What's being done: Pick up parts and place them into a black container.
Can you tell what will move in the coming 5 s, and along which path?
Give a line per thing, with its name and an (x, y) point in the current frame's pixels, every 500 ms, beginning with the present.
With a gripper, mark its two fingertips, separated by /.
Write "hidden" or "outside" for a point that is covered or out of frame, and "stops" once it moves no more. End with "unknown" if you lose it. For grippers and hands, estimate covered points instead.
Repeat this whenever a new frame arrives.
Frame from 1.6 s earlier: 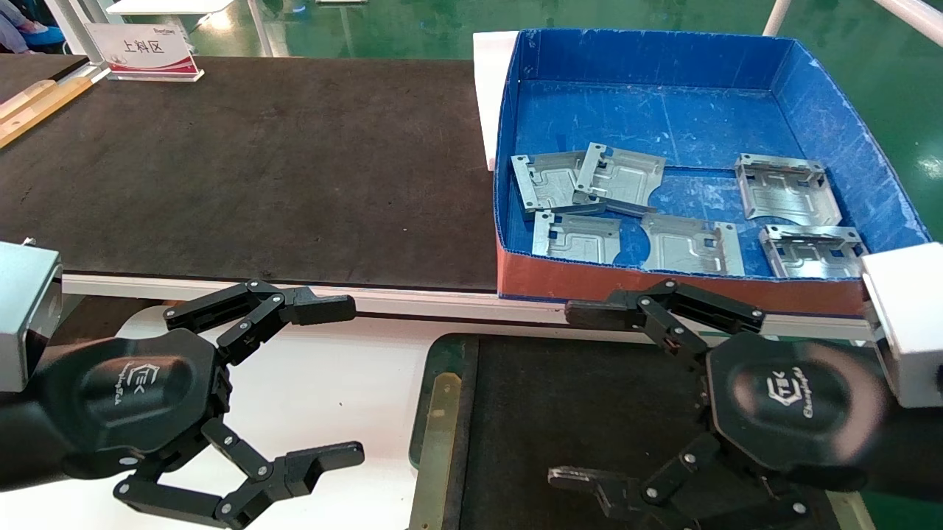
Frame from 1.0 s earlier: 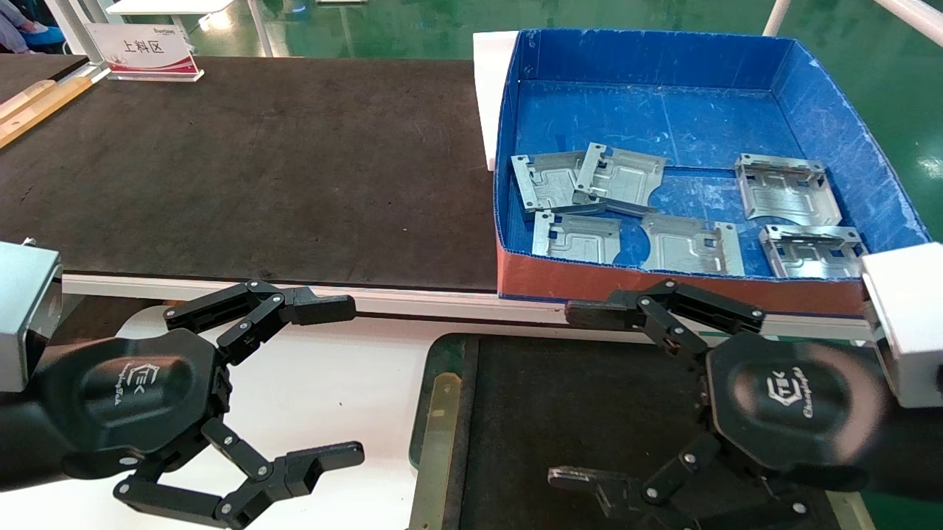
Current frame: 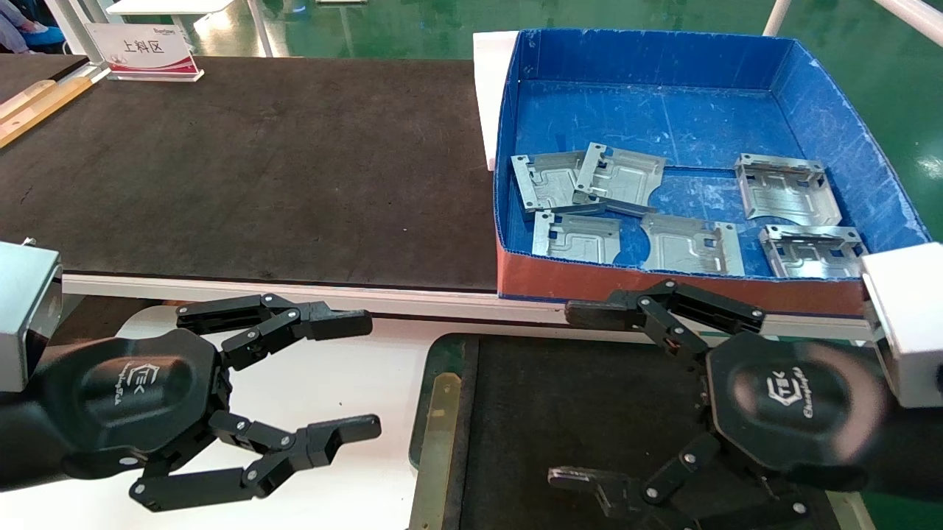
robot's left gripper: (341, 416)/(338, 323) (352, 388)/(350, 343) (354, 370)/(354, 359) (354, 374)/(353, 355) (349, 397)/(347, 336) (337, 423)/(334, 318) (330, 433)/(327, 312) stops
robot's right gripper: (577, 467)/(582, 339) (577, 467)/(582, 339) (577, 467)/(582, 339) (577, 467)/(582, 339) (577, 467)/(582, 339) (577, 429)/(587, 313) (617, 240)/(651, 177) (691, 127)/(742, 91) (739, 92)/(796, 74) (735, 109)/(790, 104) (727, 143)/(779, 149)

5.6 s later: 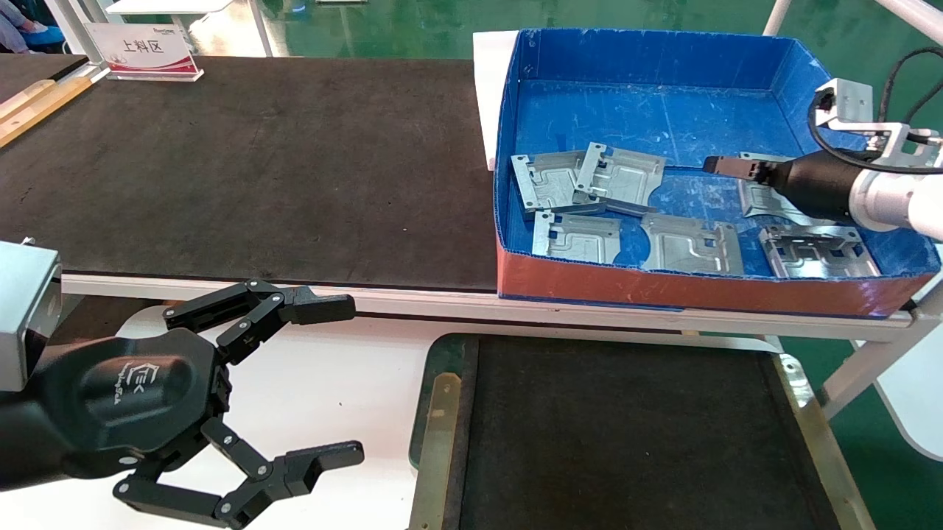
silver metal bracket: (787, 188) (786, 188) (785, 187) (776, 178) (767, 168) (758, 152) (729, 116) (699, 141) (696, 169) (711, 151) (722, 117)
robot's right gripper: (714, 163)/(763, 173) (712, 159)/(761, 167) (714, 164)/(751, 168) (722, 167)/(739, 169) (728, 165)/(732, 165) (718, 141)/(720, 140) (698, 114)/(700, 113) (685, 143)/(687, 141) (669, 184)/(671, 182) (676, 158)/(678, 156) (691, 136)/(693, 134)

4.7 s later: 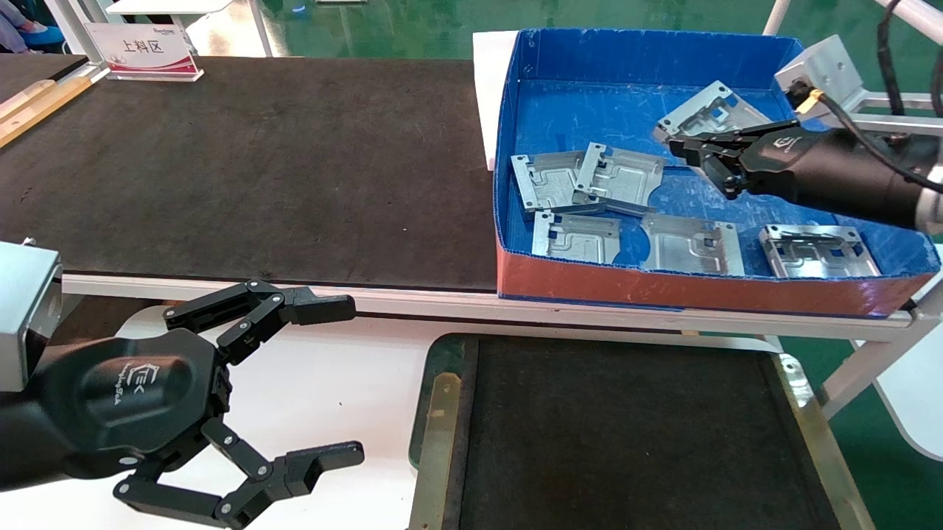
silver metal bracket: (718, 134) (725, 106) (701, 105) (689, 109) (662, 119) (629, 131) (611, 168) (598, 209) (589, 283) (582, 366) (575, 448)
robot's right gripper: (684, 149)/(686, 148) (688, 128)/(690, 126) (669, 134)/(671, 132) (660, 145)/(662, 142) (630, 160)/(631, 157) (601, 184)/(602, 180) (600, 196)/(601, 193) (589, 255)/(589, 251) (583, 357)/(583, 352) (581, 443)/(581, 438) (565, 503)/(564, 498)

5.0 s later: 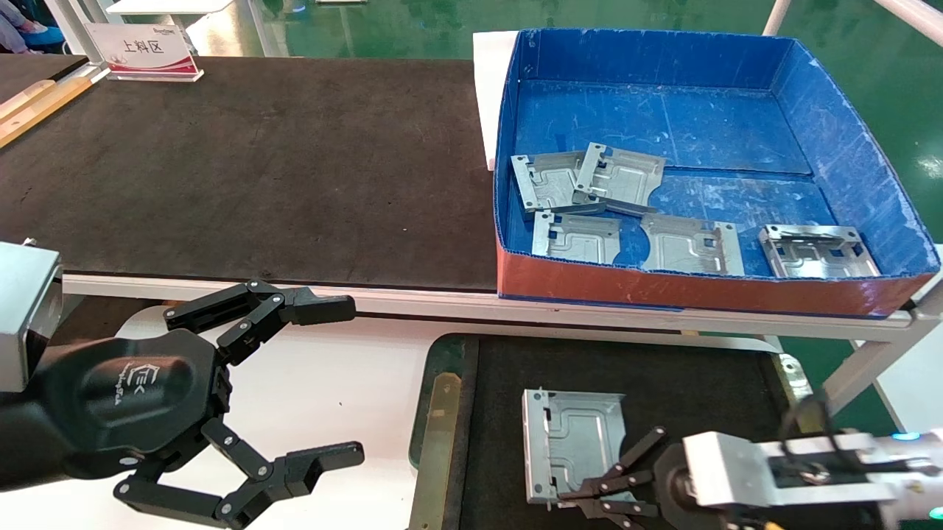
silver metal bracket: (575, 448) (547, 442) (532, 423) (529, 407) (528, 393) (520, 393) (515, 404) stops
robot's right gripper: (565, 503)/(564, 498) (533, 491)/(533, 487) (515, 470)/(515, 466) (508, 449)/(508, 446) (508, 429)/(508, 426) (495, 434)/(496, 431) (494, 442)/(494, 438) (474, 443)/(476, 425) (472, 434)/(474, 379) (503, 403)/(511, 321) (509, 403)/(518, 315)

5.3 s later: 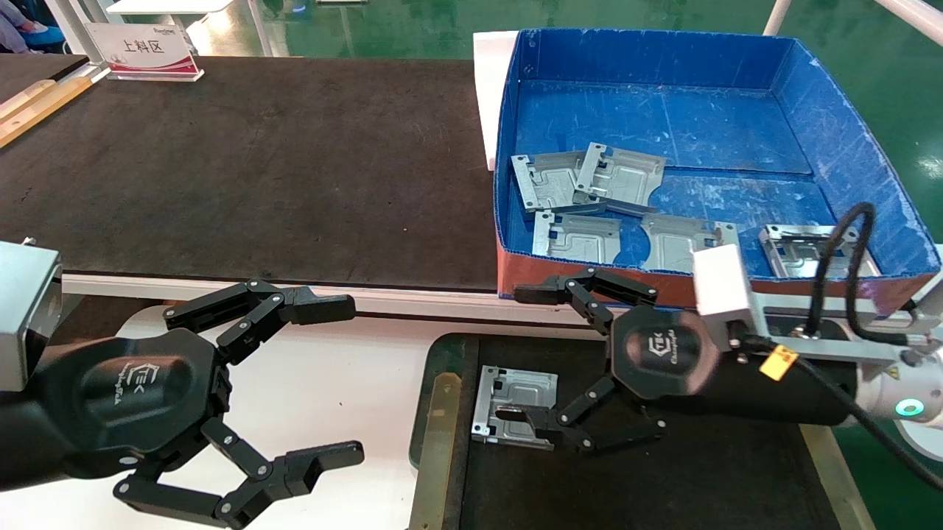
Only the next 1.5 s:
robot's right gripper: (513, 407)/(522, 316) (526, 417)/(535, 317) (548, 434)/(555, 323) (571, 461)/(576, 335)

